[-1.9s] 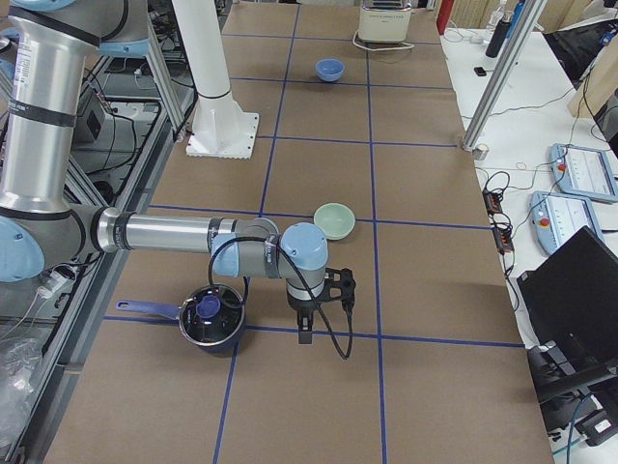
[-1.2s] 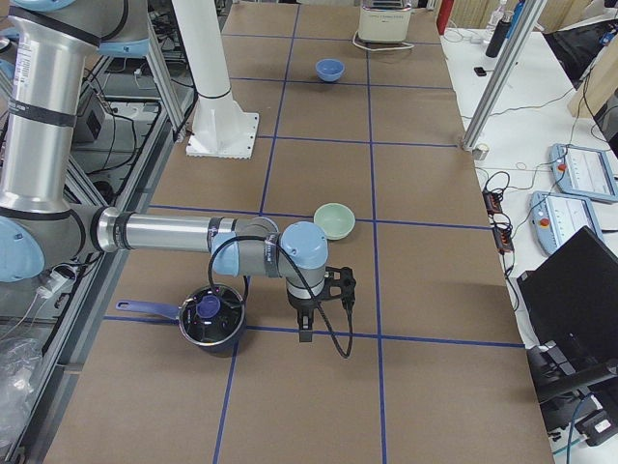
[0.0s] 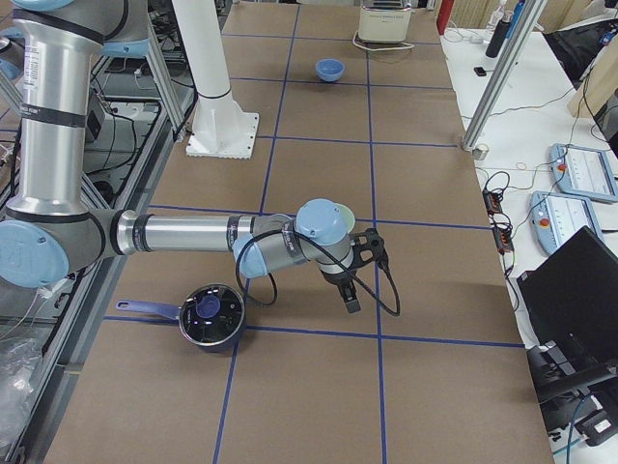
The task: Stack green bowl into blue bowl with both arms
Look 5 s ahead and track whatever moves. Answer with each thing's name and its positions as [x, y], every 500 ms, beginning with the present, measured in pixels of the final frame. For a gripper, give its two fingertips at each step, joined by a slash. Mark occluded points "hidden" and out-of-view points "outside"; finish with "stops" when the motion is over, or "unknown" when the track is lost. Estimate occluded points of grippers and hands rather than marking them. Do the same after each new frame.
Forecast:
blue bowl: [329, 71] [329, 71] [329, 71] [329, 71] [330, 71] [332, 72] [337, 86] [339, 104] [334, 124] [331, 133] [331, 133]
robot's left gripper: outside outside/[351, 5] [342, 29]/[339, 35] [338, 50]/[335, 57] [334, 62]/[333, 66] [335, 65]/[335, 65] [344, 73]/[344, 73] [340, 104]/[340, 104] [334, 123]/[334, 123] [334, 122]/[334, 125] [342, 92]/[338, 102]
robot's right gripper: [343, 273]/[354, 304] [348, 252]/[355, 283] [347, 243]/[352, 271] stops

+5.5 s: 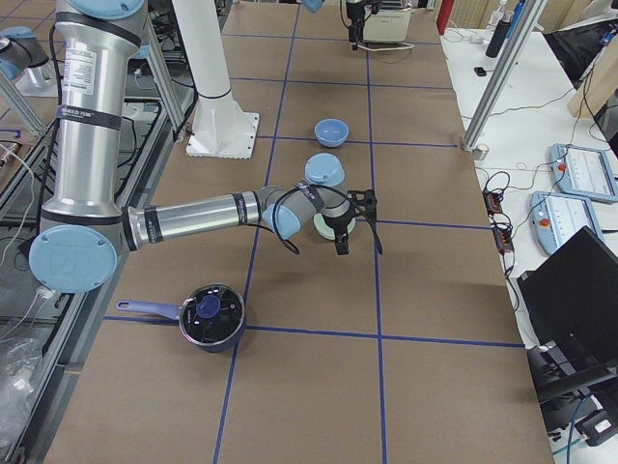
green bowl: [334, 221] [334, 221] [334, 221] [334, 221] [333, 214] [341, 193] [345, 167] [339, 142] [333, 119] [332, 124] [331, 128]
robot's left gripper: [361, 39]/[355, 49] outside/[354, 3] outside outside outside stops
robot's right gripper: [344, 224]/[345, 250] [336, 211]/[336, 234] [326, 216]/[328, 238] [326, 231]/[327, 239] [331, 231]/[331, 232] [344, 206]/[344, 207] [346, 149]/[346, 150] [334, 124]/[334, 125] [330, 131]/[330, 132] [329, 136]/[329, 137] [328, 138]/[328, 139]

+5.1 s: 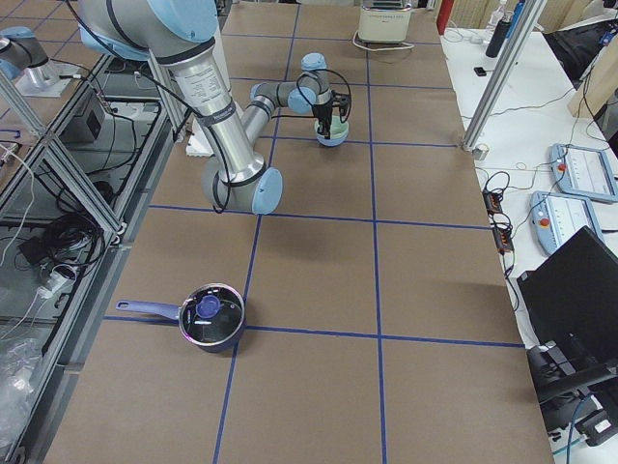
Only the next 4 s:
robot's right gripper: [328, 138]/[328, 139] [330, 135]/[328, 141] [355, 127]/[352, 144] [385, 156]/[386, 176] [383, 219]/[390, 244] [351, 273]/[358, 303] [328, 296]/[331, 328] [325, 299]/[327, 332] [322, 300]/[325, 332]

